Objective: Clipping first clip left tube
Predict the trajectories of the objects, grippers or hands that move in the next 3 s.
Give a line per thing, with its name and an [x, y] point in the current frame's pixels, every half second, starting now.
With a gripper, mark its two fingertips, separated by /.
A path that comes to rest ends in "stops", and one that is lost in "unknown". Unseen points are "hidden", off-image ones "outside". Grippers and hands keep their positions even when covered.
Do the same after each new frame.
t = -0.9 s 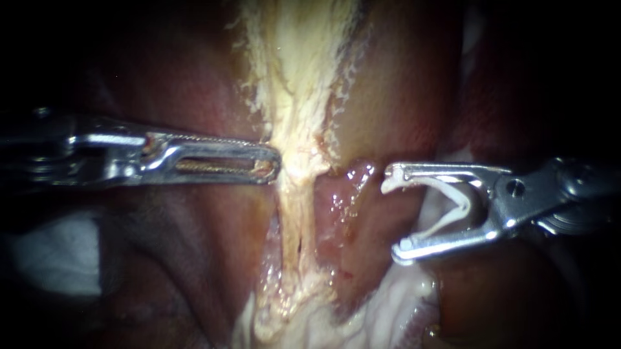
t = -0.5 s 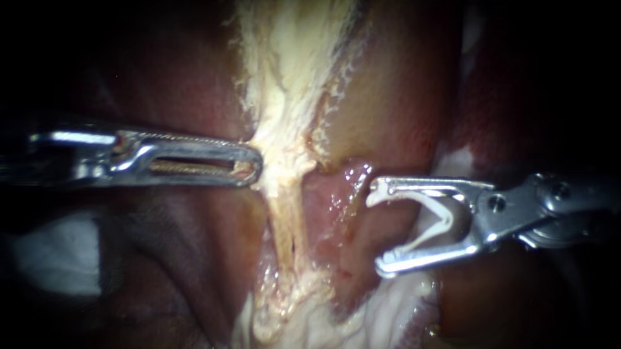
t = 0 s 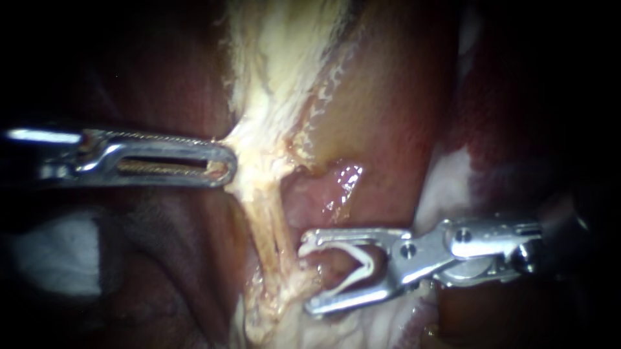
white surgical clip: [341, 269] [310, 273] [297, 267] [288, 284] [276, 300] [260, 301] [250, 296]
left gripper: [236, 162]/[232, 172] [235, 166]/[231, 174] [244, 178]/[240, 187] [242, 177]/[238, 185] stops
right gripper: [303, 238]/[309, 310] [275, 245]/[278, 314] [267, 236]/[264, 302] [260, 252]/[255, 321] [247, 269]/[246, 337] [228, 277]/[231, 336] [216, 284]/[217, 316]

